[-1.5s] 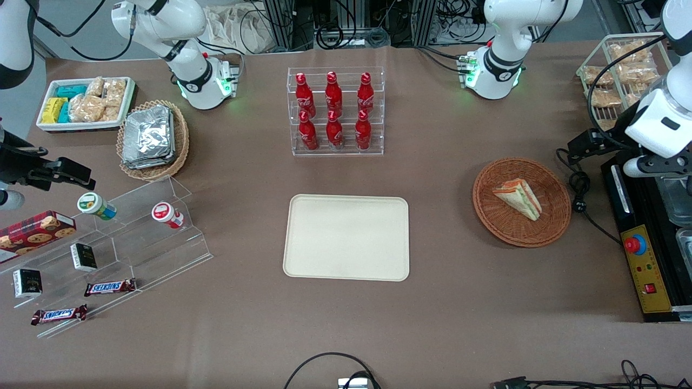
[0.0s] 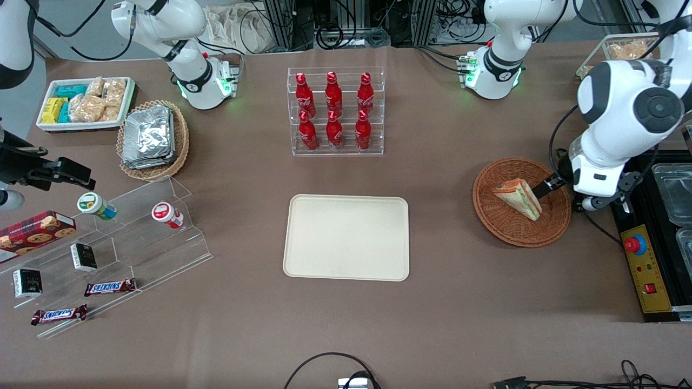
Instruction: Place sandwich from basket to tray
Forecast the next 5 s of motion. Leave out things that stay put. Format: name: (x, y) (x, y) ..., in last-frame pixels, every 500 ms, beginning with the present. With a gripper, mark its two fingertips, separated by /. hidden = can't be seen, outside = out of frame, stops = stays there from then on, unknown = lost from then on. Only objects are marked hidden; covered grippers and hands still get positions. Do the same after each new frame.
wrapped triangular sandwich: (519, 198) (519, 198) (519, 198) (519, 198) (519, 198) (520, 199) (527, 199) (530, 204) (507, 206) (469, 215) (428, 228)
gripper: (538, 194)/(565, 176) (524, 197)/(546, 178) (519, 197)/(538, 178) (512, 202)/(530, 184) (508, 203)/(525, 187) (512, 199)/(520, 193) (523, 191)/(529, 189) (534, 190)/(541, 190) (503, 187)/(510, 188) (457, 199)/(464, 200) (412, 213)/(419, 213)

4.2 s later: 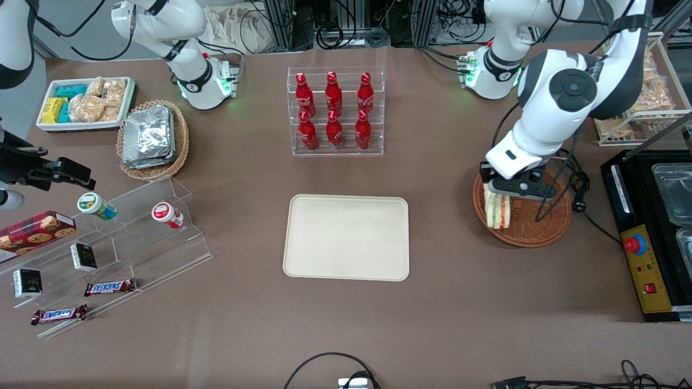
wrapped triangular sandwich: (497, 206) (456, 219) (415, 232) (394, 237) (388, 237) (385, 236) stops
gripper: (493, 189)/(500, 190) (442, 203)/(448, 203) (405, 216)/(413, 217) (386, 223)/(393, 224) (384, 223)/(392, 225) (379, 226)/(388, 228) (369, 225)/(393, 228) (367, 233)/(397, 232) (418, 240)/(452, 231) (472, 247)/(507, 234) (509, 242)/(546, 228)

